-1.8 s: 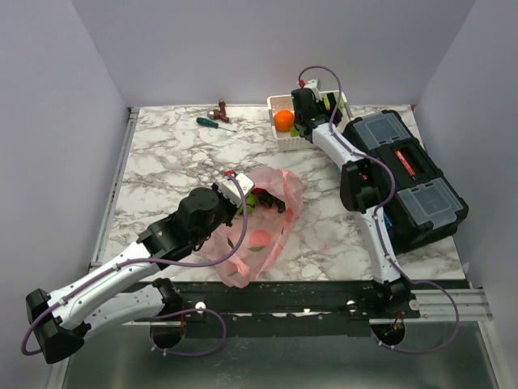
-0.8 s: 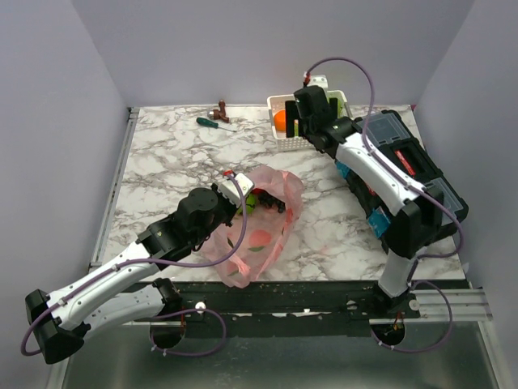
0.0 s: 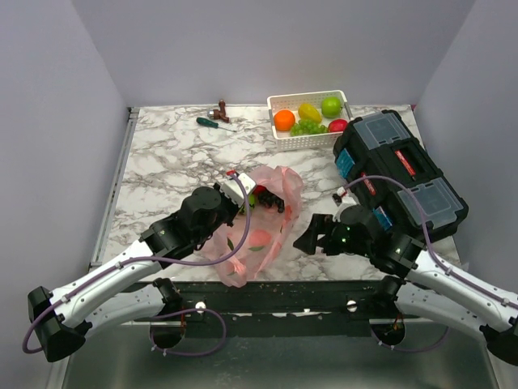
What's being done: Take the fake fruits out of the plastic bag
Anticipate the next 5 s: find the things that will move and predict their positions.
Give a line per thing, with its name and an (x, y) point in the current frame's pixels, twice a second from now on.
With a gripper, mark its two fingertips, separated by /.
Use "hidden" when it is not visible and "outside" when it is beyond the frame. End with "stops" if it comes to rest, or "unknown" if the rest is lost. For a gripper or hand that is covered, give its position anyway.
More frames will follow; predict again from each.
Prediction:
small green striped watermelon: (247, 203) (247, 203) hidden hidden hidden hidden hidden hidden hidden (278, 206) (287, 173)
bunch of black grapes: (271, 200) (273, 200) (272, 202) (269, 202) hidden (262, 199) (261, 199) hidden hidden (261, 200) (261, 200)
robot's right gripper: (294, 243)/(315, 242) (253, 245)/(267, 239) (235, 223)/(254, 216) (235, 211)/(257, 205) (233, 207)/(258, 201) (233, 208)/(257, 201) (234, 206)/(252, 200) (236, 211)/(254, 204) (251, 235)/(266, 224) (272, 214)/(287, 202) (289, 172)/(311, 168)

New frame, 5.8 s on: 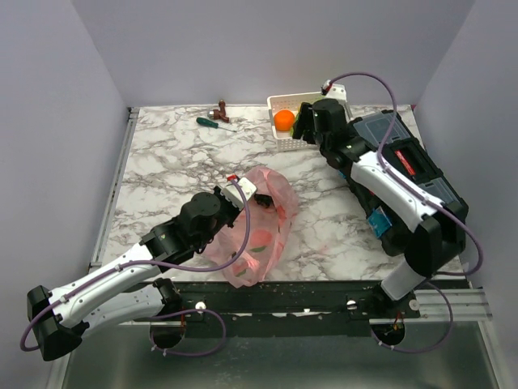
small green striped watermelon: (301, 123) hidden (287, 129) stops
bunch of black grapes: (261, 200) (263, 201) (264, 201) (265, 202) (265, 202) (263, 201) (261, 201) (261, 202) (265, 203) (271, 205) (270, 206)
robot's left gripper: (241, 194)/(241, 194) (242, 194)/(242, 195) (243, 195)/(244, 196) (243, 195)/(244, 196) (243, 195)/(244, 196) (243, 195)/(243, 196) (245, 198)/(245, 198) (249, 202)/(250, 203) stops
robot's right gripper: (297, 126)/(318, 129) (284, 114)/(303, 116) (277, 127)/(295, 127) (275, 126)/(295, 127) (275, 129)/(299, 129) (295, 142)/(321, 144) (307, 204)/(331, 208) (277, 243)/(299, 239) (260, 248)/(272, 242) (249, 227)/(258, 224) (238, 237)/(251, 233)

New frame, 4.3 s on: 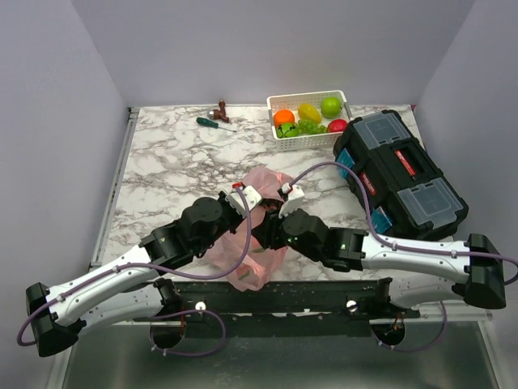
dark green avocado: hidden hidden hidden hidden hidden hidden hidden hidden (288, 210) (311, 198) hidden
robot's left gripper: (247, 200)/(247, 200) (248, 201)/(249, 202) (247, 204)/(247, 204) (242, 210)/(242, 210) (246, 210)/(247, 210) (252, 209)/(253, 210) (253, 208)/(253, 208) stops
robot's right gripper: (252, 230)/(261, 227) (243, 237)/(255, 232) (225, 239)/(241, 233) (216, 249)/(236, 238) (218, 256)/(236, 245) (234, 248)/(249, 241) (245, 226)/(260, 220) (255, 218)/(271, 213) (280, 208)/(297, 203) (310, 189)/(329, 189) (320, 154)/(339, 158)

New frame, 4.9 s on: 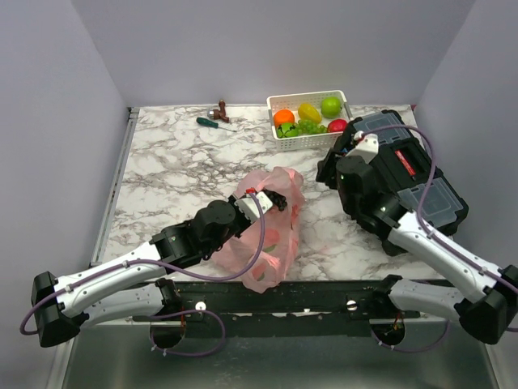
robot's right gripper: (323, 163)/(342, 166) (299, 119)/(316, 123) (286, 102)/(301, 105) (283, 113)/(302, 116) (286, 111)/(310, 114) (300, 165)/(324, 169) (301, 216)/(322, 222) (285, 236)/(298, 235) (262, 223)/(270, 222) (261, 215)/(267, 215) (262, 204)/(273, 205)

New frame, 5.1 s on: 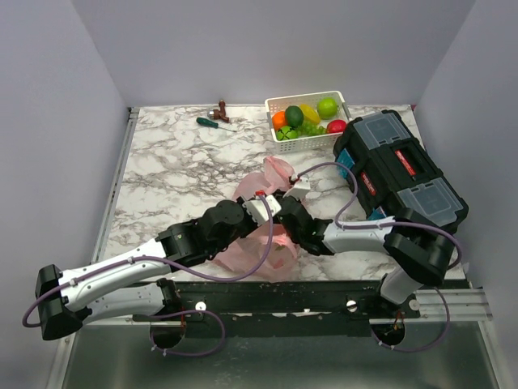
bunch of black grapes: (276, 201) (274, 199) hidden (275, 193) (279, 200) (288, 190) (316, 163) (317, 162) (315, 132) (312, 123) (311, 123)
robot's right gripper: (262, 202)/(275, 203) (250, 195)/(273, 198) (257, 193)/(264, 194) (266, 190)/(267, 190) (272, 204)/(273, 204) (291, 195)/(292, 195) (317, 169)/(318, 169) (318, 163)/(320, 163) (316, 131)/(317, 132) (309, 107)/(310, 107) (303, 114)/(316, 116)

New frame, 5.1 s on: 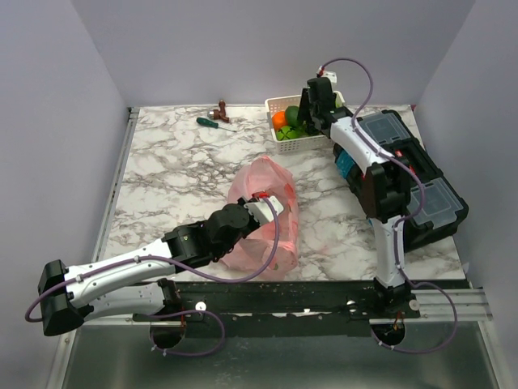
pink plastic bag: (261, 220) (261, 221) (261, 222) (259, 225) (255, 228) (254, 230) (253, 232) (245, 228) (239, 222) (235, 219) (255, 235)
robot's left gripper: (253, 205)/(254, 205) (254, 205)/(254, 206) (256, 208)/(257, 209) (259, 218)/(259, 219) (250, 230)/(250, 230) (251, 228)/(251, 228) (251, 228)/(251, 228) (246, 230)/(246, 230) (243, 228)/(243, 229) (231, 222)/(231, 223) (259, 233)/(260, 234)
robot's right gripper: (303, 114)/(319, 117) (296, 149)/(316, 151) (289, 223)/(302, 218) (249, 271)/(260, 263) (252, 233)/(269, 229) (243, 223)/(264, 218) (230, 210)/(255, 204) (220, 201)/(245, 196) (236, 199)/(243, 197) (239, 206)/(243, 204) (241, 217)/(258, 212)

